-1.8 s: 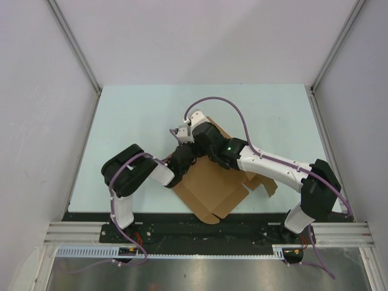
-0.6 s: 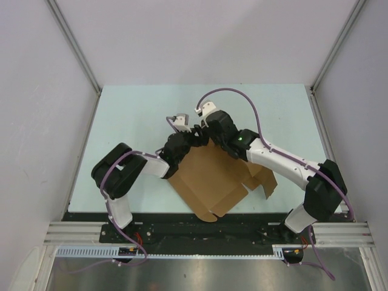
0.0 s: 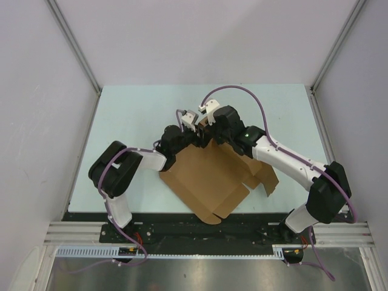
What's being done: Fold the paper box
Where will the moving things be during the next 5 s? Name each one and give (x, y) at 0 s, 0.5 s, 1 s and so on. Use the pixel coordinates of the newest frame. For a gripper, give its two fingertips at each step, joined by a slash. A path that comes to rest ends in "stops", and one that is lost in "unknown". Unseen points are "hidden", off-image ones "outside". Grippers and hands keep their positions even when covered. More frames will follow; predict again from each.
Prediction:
brown cardboard box: (216, 170) (216, 170) (218, 169) (223, 169) (223, 168) (230, 159) (233, 154) (230, 157) (227, 160) stops
robot's left gripper: (204, 128)/(214, 134) (207, 128)/(209, 128) (209, 127)/(210, 127) (206, 126)/(207, 126) (206, 125)/(206, 125) (200, 127)/(201, 127) (197, 128)/(197, 128) (196, 129)/(196, 129) stops
robot's right gripper: (214, 133)/(215, 132) (215, 132)/(215, 132) (217, 130)/(218, 130) (219, 129)/(219, 129) (218, 128)/(219, 127) (210, 134)/(217, 130) (217, 130)/(226, 124) (230, 108)/(242, 105) (250, 107)/(265, 107) (260, 131)/(275, 130) (257, 128)/(269, 128)

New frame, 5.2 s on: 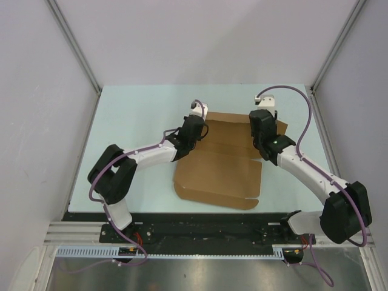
robot's right gripper: (260, 125)/(270, 125) (260, 127)/(261, 127) (255, 128)/(255, 128) (251, 132)/(261, 136) (260, 147)/(271, 151) (261, 158)/(270, 163) (258, 152)/(266, 157) (259, 152)/(260, 152) (247, 149)/(248, 150) (238, 152)/(243, 154) (248, 139)/(259, 143)

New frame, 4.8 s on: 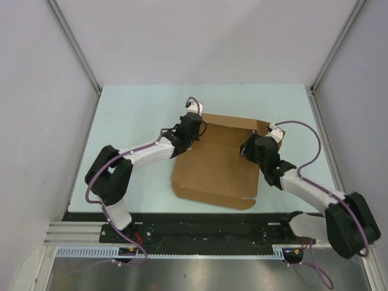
robot's left gripper: (193, 130)/(193, 130) (193, 131)/(193, 131) (193, 131)/(193, 131) (194, 130)/(195, 130) (199, 130)/(199, 130) (200, 130)/(200, 130) (200, 130)/(200, 130) (200, 130)/(200, 130) (200, 131)/(200, 131) (199, 131)/(199, 131) (202, 128)/(202, 128)
robot's right gripper: (242, 146)/(252, 150) (274, 136)/(286, 143) (277, 138)/(288, 145) (276, 136)/(277, 137) (266, 136)/(266, 136) (261, 134)/(265, 137) (293, 123)/(302, 130) (283, 133)/(289, 139) (269, 145)/(276, 151) (269, 155)/(277, 160) (270, 152)/(278, 157)

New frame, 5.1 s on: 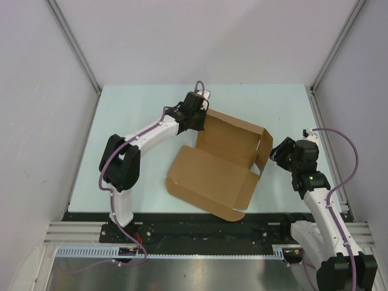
brown cardboard box: (221, 165) (219, 165) (225, 156) (225, 157) (226, 160) (227, 160) (226, 161) (225, 161) (224, 159) (218, 161) (214, 162)
robot's left gripper: (202, 127)/(203, 127) (202, 127)/(202, 127) (195, 126)/(195, 126) (195, 127)/(195, 127) (194, 131)/(194, 131) (198, 127)/(198, 127) (202, 125)/(202, 125) (201, 125)/(201, 125) (196, 123)/(197, 123) (185, 128)/(185, 128) (177, 132)/(177, 132)
robot's right gripper: (271, 151)/(279, 156) (272, 146)/(283, 152) (258, 150)/(271, 154) (269, 142)/(282, 147) (264, 131)/(278, 134) (289, 127)/(301, 134) (288, 135)/(298, 144) (284, 134)/(296, 143) (295, 126)/(307, 137) (294, 125)/(307, 135) (284, 132)/(295, 141)

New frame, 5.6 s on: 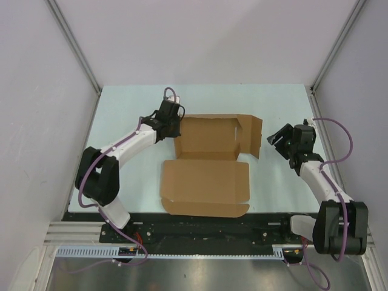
brown cardboard box: (209, 164) (206, 167) (202, 168) (200, 168) (200, 169) (202, 168) (204, 167) (206, 167) stops
robot's right gripper: (269, 138)/(278, 146) (250, 135)/(259, 142) (242, 136)/(250, 140) (237, 138)/(245, 141) (235, 138)/(244, 139) (227, 144)/(237, 144) (229, 138)/(241, 138) (238, 136)/(239, 135) (241, 135)/(241, 135) (241, 140)/(243, 140) (239, 141)/(248, 141)

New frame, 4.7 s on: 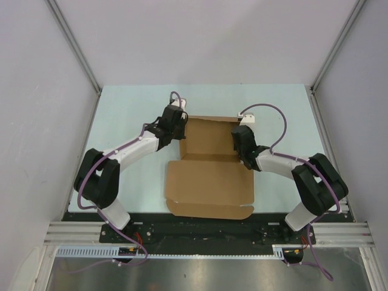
brown cardboard box: (210, 167) (208, 170) (208, 175) (211, 175) (210, 176) (209, 176) (208, 176) (208, 177) (206, 178) (204, 180) (202, 181)
robot's left gripper: (182, 132)/(182, 132) (182, 132)/(182, 132) (178, 135)/(185, 136) (177, 127)/(191, 129) (177, 151)/(189, 153) (182, 144)/(185, 144) (182, 147)/(182, 147) (181, 146)/(181, 146) (173, 151)/(180, 150) (164, 150)/(181, 146) (155, 149)/(173, 145)
robot's right gripper: (242, 139)/(242, 139) (240, 139)/(250, 139) (243, 139)/(245, 139) (243, 137)/(250, 138) (241, 140)/(244, 140) (241, 141)/(243, 141) (241, 143)/(242, 143) (241, 143)/(242, 143) (238, 144)/(239, 144) (234, 145)/(236, 145) (233, 146)/(234, 145)

